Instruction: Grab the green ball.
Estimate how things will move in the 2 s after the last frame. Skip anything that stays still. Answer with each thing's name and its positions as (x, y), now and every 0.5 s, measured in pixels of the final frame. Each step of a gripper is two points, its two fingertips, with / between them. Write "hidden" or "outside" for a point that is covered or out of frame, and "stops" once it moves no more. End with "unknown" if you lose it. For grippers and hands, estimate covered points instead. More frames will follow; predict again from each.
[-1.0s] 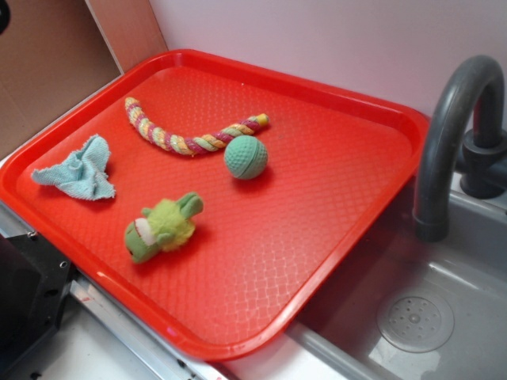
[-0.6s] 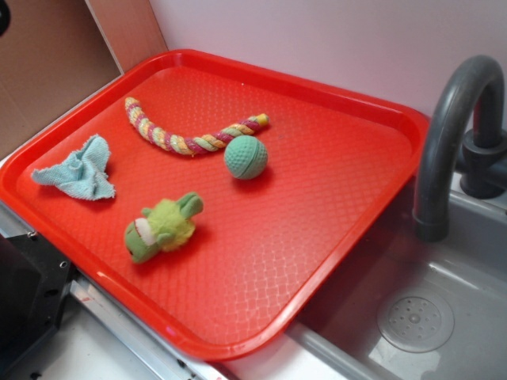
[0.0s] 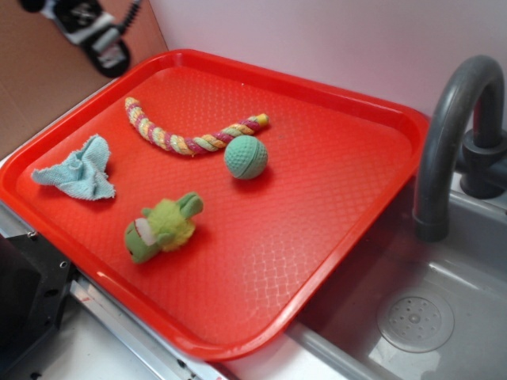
robot's right gripper: (102, 50)/(128, 71) (210, 95)/(229, 125) (244, 139)/(259, 172) (246, 155)/(262, 190) (246, 165)/(260, 190)

